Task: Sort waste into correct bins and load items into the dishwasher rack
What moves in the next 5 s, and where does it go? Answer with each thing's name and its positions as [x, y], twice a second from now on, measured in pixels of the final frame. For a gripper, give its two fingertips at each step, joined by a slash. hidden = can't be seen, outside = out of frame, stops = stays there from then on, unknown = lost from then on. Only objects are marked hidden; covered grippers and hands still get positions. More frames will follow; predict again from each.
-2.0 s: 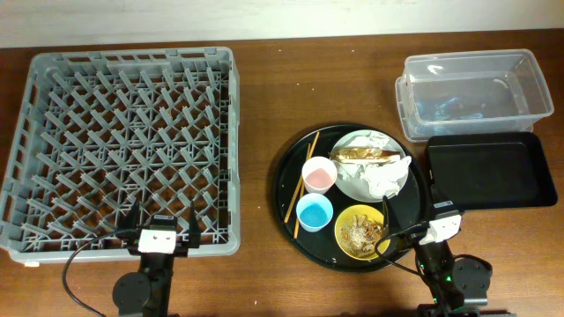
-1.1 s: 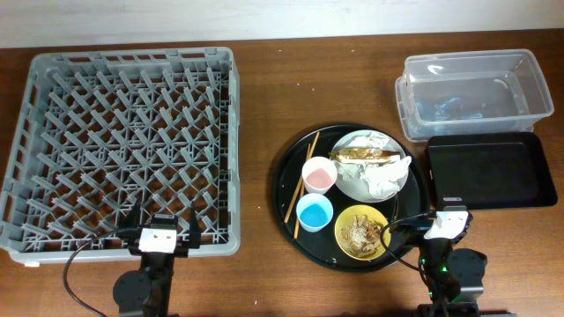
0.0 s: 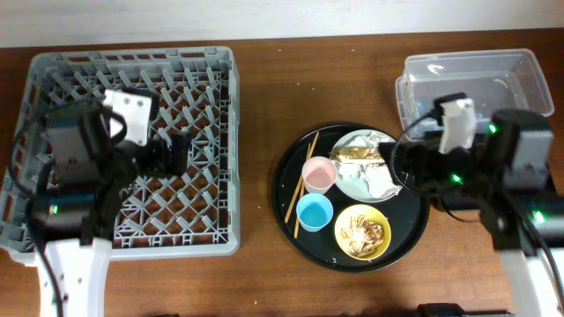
crumpled white napkin: [382, 172] [382, 172] [406, 136] [429, 100] [436, 92] stops
gold foil wrapper: [365, 155] [365, 156] [404, 135] [443, 114] [454, 110] stops
yellow bowl: [362, 232] [362, 232] [363, 232] [365, 232] [365, 232] [365, 232] [386, 214] [438, 170] [468, 148] [470, 147] [440, 178]
food scraps: [362, 234] [362, 234] [363, 234] [364, 233] hidden hidden hidden [448, 164] [470, 177] stops
robot's left gripper: [136, 129]/[187, 137] [159, 137]/[201, 141] [159, 137]/[201, 142] [160, 137]/[201, 142] [140, 135]/[182, 134] [134, 138]/[177, 136] stops
robot's right gripper: [380, 147]/[423, 136] [355, 145]/[387, 169] [358, 160]/[358, 160] [433, 55]/[460, 76] [346, 176]/[377, 171] [338, 252]/[356, 244] [345, 248]/[345, 248] [423, 160]/[424, 160] [465, 140]/[465, 140] [480, 140]/[480, 140] [476, 134]/[476, 134]

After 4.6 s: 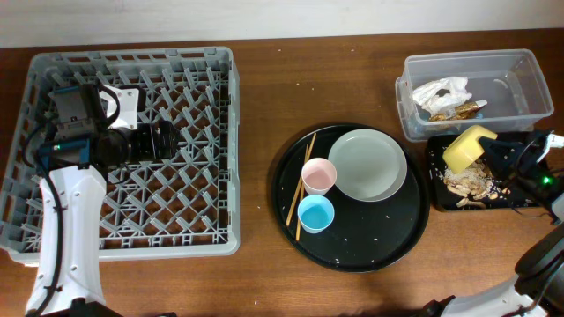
yellow bowl: [469, 148] [432, 185] [396, 222] [380, 230] stops
pink cup: [319, 175] [319, 175] [319, 175] [319, 175] [317, 170] [311, 144] [277, 120] [247, 105] [225, 96] hidden hidden
robot's left gripper: [135, 138]/[177, 136] [135, 138]/[177, 136] [137, 138]/[179, 136] [222, 117]/[262, 130] [200, 122]/[240, 124] [221, 118]/[256, 120] [251, 101]/[249, 107] [272, 110]/[270, 115] [214, 105]/[231, 103] [171, 141]/[202, 144] [171, 141]/[201, 144]
robot's right gripper: [480, 139]/[480, 140] [454, 121]/[454, 121] [369, 219]/[370, 219] [370, 173]/[391, 181] [331, 170]/[333, 171] [339, 148]/[339, 148] [291, 105]/[291, 105] [274, 103]/[278, 99] [348, 143]/[385, 154] [421, 132]/[471, 143] [421, 132]/[471, 143]

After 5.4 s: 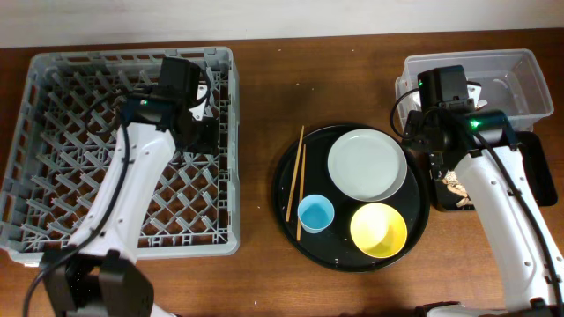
blue cup: [316, 214] [316, 214] [316, 214] [316, 214] [316, 214] [316, 214] [316, 214] [316, 214] [316, 214] [315, 214] [300, 162]
robot's left gripper: [181, 138]/[210, 141] [192, 148]/[223, 152] [181, 133]/[224, 139] [175, 116]/[222, 122] [175, 116]/[222, 122] [175, 116]/[222, 122] [175, 116]/[222, 122] [176, 124]/[222, 130] [256, 148]/[297, 166] [206, 126]/[249, 131] [237, 99]/[252, 95]
robot's right gripper: [421, 132]/[471, 143] [421, 132]/[471, 143] [421, 132]/[471, 143] [421, 132]/[471, 143] [421, 132]/[471, 143] [421, 132]/[471, 143] [421, 132]/[471, 143] [423, 124]/[473, 136] [391, 131]/[427, 141] [322, 217]/[338, 219] [327, 107]/[327, 107]

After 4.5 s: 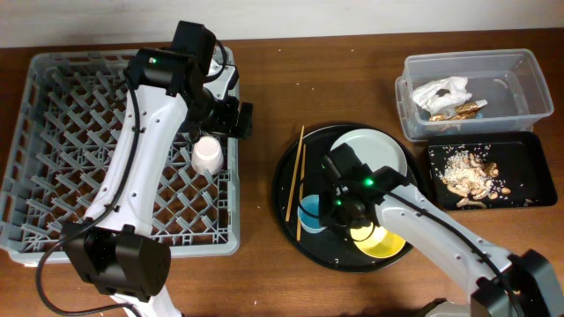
blue cup: [315, 214] [300, 162] [286, 109] [287, 89] [260, 100] [258, 94] [232, 87] [186, 163] [204, 194] [211, 198] [211, 198]
robot's left gripper: [206, 126]/[249, 131] [237, 99]/[252, 95] [255, 85]/[250, 83] [267, 91]/[267, 91] [275, 93]/[273, 93] [268, 88]/[264, 88] [233, 85]/[236, 83] [169, 160]/[200, 158] [188, 189]/[215, 187] [176, 161]/[222, 157] [223, 125]/[269, 131]
robot's right gripper: [322, 217]/[338, 219] [327, 107]/[327, 107] [287, 87]/[287, 87] [294, 86]/[295, 85] [270, 95]/[271, 95] [271, 91]/[284, 83] [311, 87]/[329, 96] [337, 137]/[367, 153] [340, 141]/[372, 156] [349, 142]/[384, 155] [394, 171]/[420, 180]

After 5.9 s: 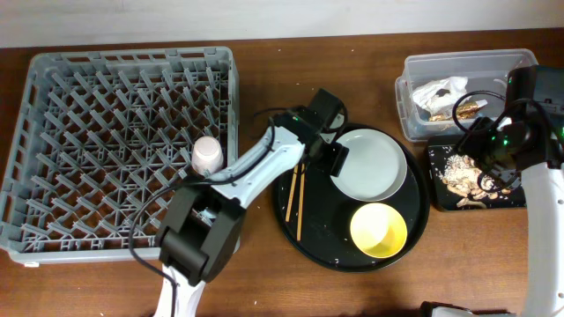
yellow bowl: [378, 230] [378, 230] [361, 241] [359, 242] [359, 242] [359, 242] [359, 242] [359, 242] [359, 242] [359, 242] [355, 229]
grey plate: [367, 165] [369, 165] [364, 152] [214, 69] [162, 74] hidden [165, 92] stops
robot's left gripper: [313, 152]/[341, 163] [327, 167]/[338, 171] [334, 152]/[334, 152] [164, 55]/[164, 55] [117, 64]/[117, 64] [131, 56]/[157, 64] [133, 43]/[180, 61] [246, 113]/[289, 134] [317, 199]/[339, 209] [330, 215]/[346, 223] [341, 225]/[341, 225]
robot's right gripper: [463, 147]/[492, 168] [462, 154]/[492, 174] [463, 154]/[493, 174] [463, 154]/[493, 173] [463, 154]/[493, 174] [463, 154]/[494, 174] [460, 151]/[497, 176] stops

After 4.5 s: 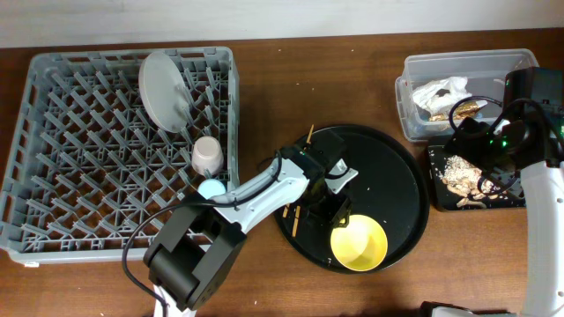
yellow bowl: [359, 242] [355, 229] hidden hidden hidden [191, 69] [203, 88] [212, 100] stops
wooden chopstick: [298, 171] [298, 171] [298, 171] [298, 171] [298, 171] [298, 171] [298, 171] [298, 171] [299, 171] [304, 166] [215, 135]
robot's left gripper: [330, 215]/[346, 223] [341, 225]/[341, 225] [245, 89]/[245, 89] [155, 51]/[155, 51] [168, 57]/[168, 57] [173, 64]/[173, 64] [200, 60]/[218, 79] [238, 64]/[277, 92] [292, 167]/[314, 179] [300, 180]/[300, 180] [249, 107]/[249, 107]

